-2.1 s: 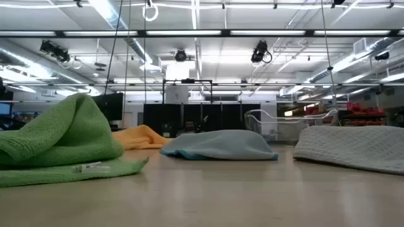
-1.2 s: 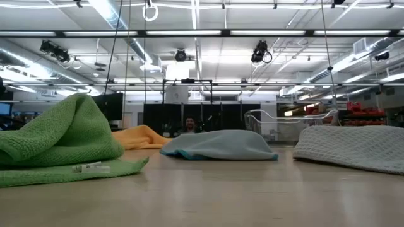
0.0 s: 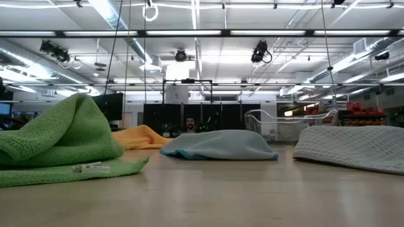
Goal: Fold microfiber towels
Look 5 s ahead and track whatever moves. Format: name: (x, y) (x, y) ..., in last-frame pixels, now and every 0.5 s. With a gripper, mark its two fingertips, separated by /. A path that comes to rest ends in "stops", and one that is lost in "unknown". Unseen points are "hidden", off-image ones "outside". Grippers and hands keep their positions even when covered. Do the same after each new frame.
robot's left gripper: outside outside outside outside outside outside outside (115, 4)/outside (133, 37)/(134, 33) (164, 54)/(166, 50) (180, 78)/(182, 75)
robot's right gripper: outside outside outside outside outside outside outside (284, 23)/(285, 26) (303, 48)/(305, 50) (335, 68)/(337, 70) (314, 82)/(318, 87)

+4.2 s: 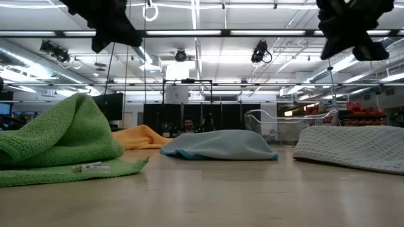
clear plastic bin: (292, 128) (292, 128) (292, 128) (292, 128) (292, 128) (296, 128) (300, 128) (304, 128) (308, 127) stops
robot's left gripper: (142, 47)/(144, 43) (175, 63)/(178, 58) (182, 80)/(184, 76) (181, 80)/(184, 77) (182, 80)/(184, 76) (183, 78)/(185, 75) (186, 73)/(188, 69) (187, 72)/(189, 69) (187, 71)/(189, 68) (191, 65)/(193, 61) (191, 64)/(193, 61)
robot's right gripper: (325, 62)/(325, 63) (341, 66)/(343, 71) (280, 94)/(285, 99) (238, 110)/(243, 113) (239, 129)/(243, 130) (237, 133)/(241, 134) (253, 138)/(257, 138) (265, 131)/(269, 131) (325, 111)/(325, 111) (358, 127)/(358, 127) (343, 132)/(343, 132)

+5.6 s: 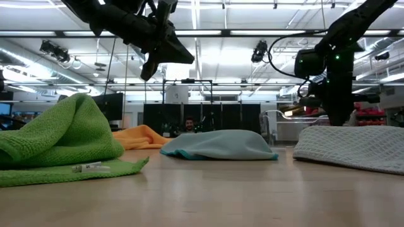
clear plastic bin: (308, 128) (307, 128) (301, 128) stops
robot's left gripper: (193, 62)/(194, 60) (192, 65)/(193, 62) (178, 58)/(179, 56) (175, 57)/(176, 54) stops
robot's right gripper: (334, 132)/(335, 132) (260, 106)/(261, 106) (232, 125)/(240, 127) (238, 133)/(246, 134) (233, 135)/(241, 136) (233, 136)/(239, 137) (235, 136)/(235, 136) (231, 114)/(232, 114) (300, 120)/(300, 120) (336, 132)/(336, 132) (331, 134)/(331, 134)

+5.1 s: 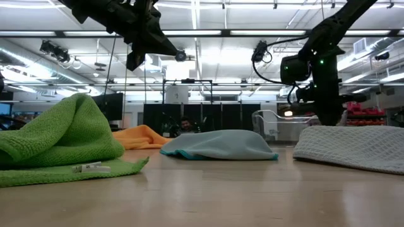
gray towel with teal trim: (220, 146) (220, 146) (220, 146) (220, 146) (220, 146) (220, 146) (220, 144) (220, 142) (220, 139) (220, 134) (223, 127)
robot's left gripper: (176, 55)/(176, 53) (145, 97)/(146, 96) (155, 112)/(158, 110) (150, 111)/(153, 109) (139, 106)/(142, 104) (141, 105)/(144, 103) (143, 104)/(146, 102) (143, 104)/(146, 102) (147, 102)/(150, 99) (159, 95)/(162, 92) (186, 97)/(188, 90)
robot's right gripper: (328, 134)/(329, 134) (279, 104)/(280, 105) (240, 110)/(245, 112) (231, 113)/(235, 114) (233, 130)/(239, 130) (232, 136)/(238, 136) (231, 136)/(234, 136) (233, 136)/(234, 136) (224, 118)/(224, 118) (220, 79)/(220, 80) (225, 62)/(225, 62)

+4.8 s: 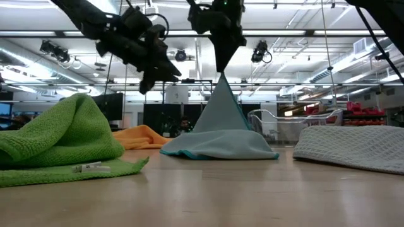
gray towel with teal trim: (221, 130) (226, 124) (229, 121) (231, 119) (233, 118) (234, 117) (234, 117) (236, 113) (237, 105) (228, 95) (205, 74)
robot's left gripper: (180, 82)/(182, 76) (212, 97)/(213, 89) (230, 101)/(229, 96) (231, 104)/(228, 104) (236, 112)/(235, 113) (237, 121)/(236, 122) (235, 123)/(235, 124) (222, 130)/(222, 130) (212, 78)/(212, 78) (190, 34)/(190, 34) outside
robot's right gripper: (221, 71)/(221, 71) (230, 48)/(230, 48) (237, 43)/(237, 43) (242, 38)/(242, 38) (244, 33)/(244, 33) (245, 31)/(245, 31) (245, 31)/(245, 31) (246, 18)/(246, 18) (250, 6)/(250, 6) (257, 1)/(257, 1) (260, 12)/(260, 12)

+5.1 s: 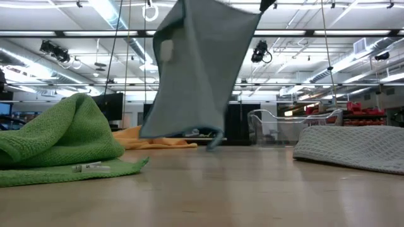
gray towel with teal trim: (200, 69) (220, 82) (219, 67) (221, 71) (224, 80) (226, 86) (226, 101) (222, 111) (219, 118) (214, 143) (218, 148)
robot's left gripper: outside (192, 9)/(192, 9) outside (181, 14)/(181, 14) (170, 6)/(170, 6) (155, 34)/(155, 33) (137, 52)/(137, 52) (128, 43)/(127, 43) (134, 54)/(133, 50) (145, 61)/(143, 50) (139, 55)/(136, 42)
robot's right gripper: (263, 11)/(263, 11) (269, 11)/(269, 11) (270, 1)/(270, 1) (267, 0)/(267, 0) (291, 4)/(291, 4) (316, 28)/(316, 28) (329, 73)/(329, 73) (330, 76)/(330, 77) (341, 94)/(341, 95) (323, 106)/(325, 109) (265, 110)/(270, 112)

